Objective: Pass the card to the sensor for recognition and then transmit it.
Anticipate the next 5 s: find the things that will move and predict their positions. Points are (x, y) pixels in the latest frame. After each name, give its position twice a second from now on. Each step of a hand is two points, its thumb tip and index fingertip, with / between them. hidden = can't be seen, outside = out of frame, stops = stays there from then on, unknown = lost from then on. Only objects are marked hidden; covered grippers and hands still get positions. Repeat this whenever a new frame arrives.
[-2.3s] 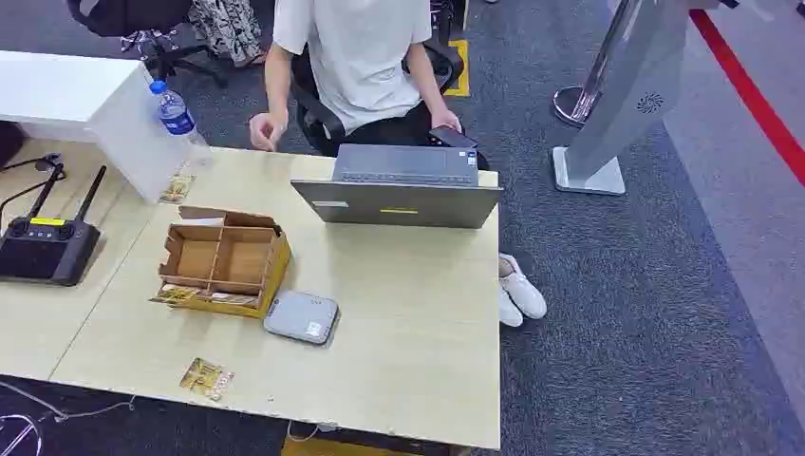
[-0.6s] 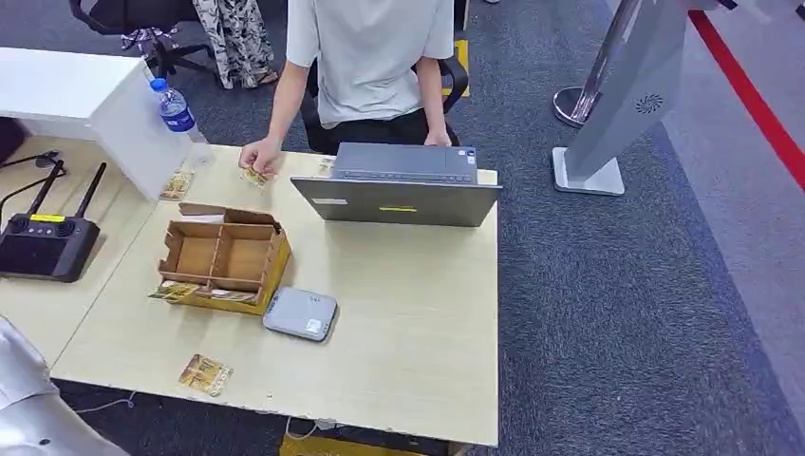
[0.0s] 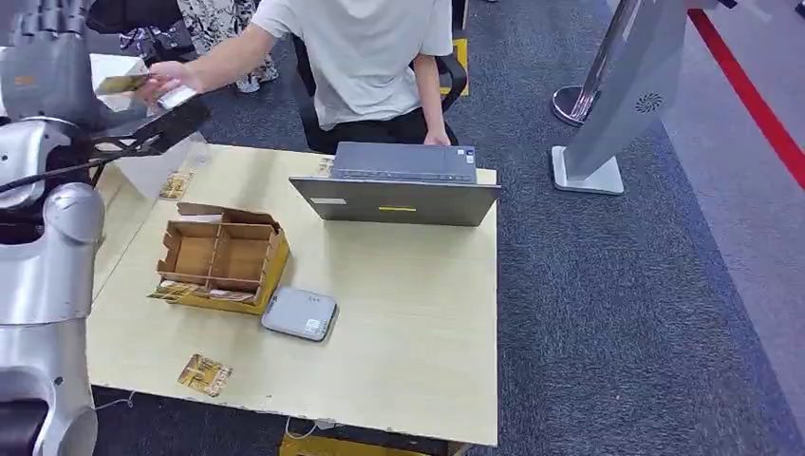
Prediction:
gold card: (122, 84) (184, 97) (187, 96) (207, 120) (268, 218) (287, 249) (269, 288) (278, 292) (286, 296) (252, 220) (207, 115)
pale gold card: (328, 166) (328, 166) (328, 166) (317, 168) (267, 165) (254, 170) stops
robot hand: (146, 110)/(91, 0) (184, 112)/(150, 0) (192, 105)/(169, 44) (214, 124)/(203, 103) (273, 219)/(274, 205) (291, 251)/(294, 237) (277, 283)/(284, 263) (287, 287)/(293, 267) (298, 291)/(302, 272) (261, 217)/(259, 197) (210, 116)/(202, 96)
human hand on the left: (138, 79)/(137, 96) (169, 94)/(160, 98) (241, 117)/(239, 129) (296, 139)/(295, 155) (283, 156)/(273, 169) (402, 144)/(401, 156) (413, 142)/(414, 155) (412, 143)/(413, 155) (411, 143)/(413, 156) (413, 144)/(415, 158) (417, 145)/(420, 159)

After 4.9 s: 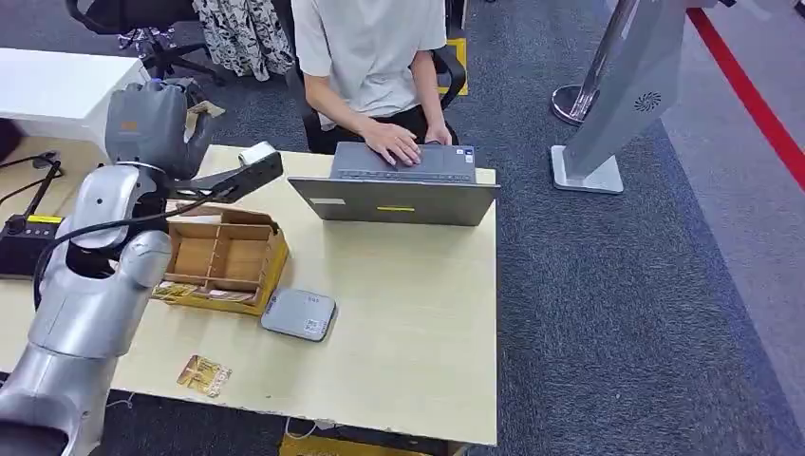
gold card: (203, 116) (223, 112) (306, 116) (390, 120) (396, 125) (403, 130) (404, 132) (405, 135) stops
robot hand: (206, 116)/(197, 96) (226, 115)/(220, 96) (242, 142)/(230, 87) (258, 169)/(240, 78) (238, 239)/(237, 156) (218, 310)/(235, 234) (232, 337)/(249, 265) (232, 324)/(238, 254) (226, 309)/(222, 239) (225, 307)/(221, 238) (228, 307)/(227, 253)
human hand on the left: (416, 145)/(419, 160) (419, 144)/(423, 157) (405, 133)/(413, 149) (391, 122)/(402, 140) (399, 127)/(409, 144) (406, 131)/(415, 148) (407, 134)/(416, 150) stops

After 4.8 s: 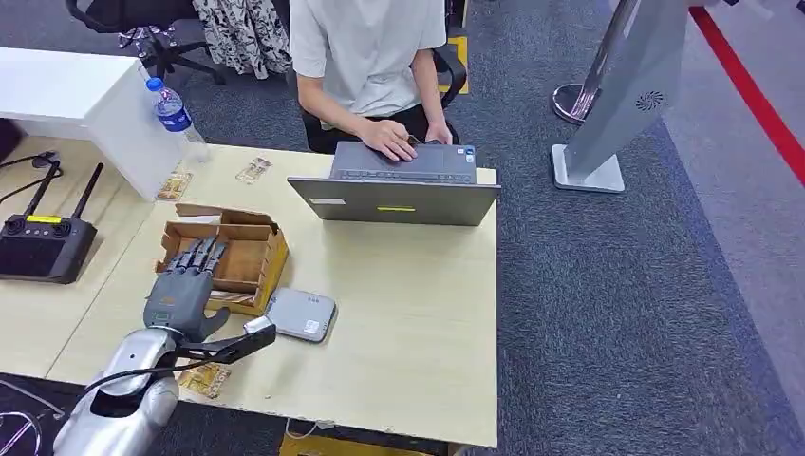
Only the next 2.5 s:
gold card: (406, 140) (406, 140) (365, 138) (263, 133) (186, 126) (210, 110)
white and gold card packet: (231, 296) (231, 296) (225, 275) (207, 221) (199, 170) (227, 134)
robot hand: (229, 310)/(226, 244) (227, 303)/(227, 267) (220, 278)/(221, 261) (205, 226)/(206, 210) (195, 181)/(194, 160) (208, 159)/(198, 107)
human hand on the left: (409, 140)/(416, 156) (409, 140)/(416, 155) (370, 138)/(375, 154) (274, 132)/(271, 152) (201, 126)/(192, 147) (217, 121)/(208, 134)

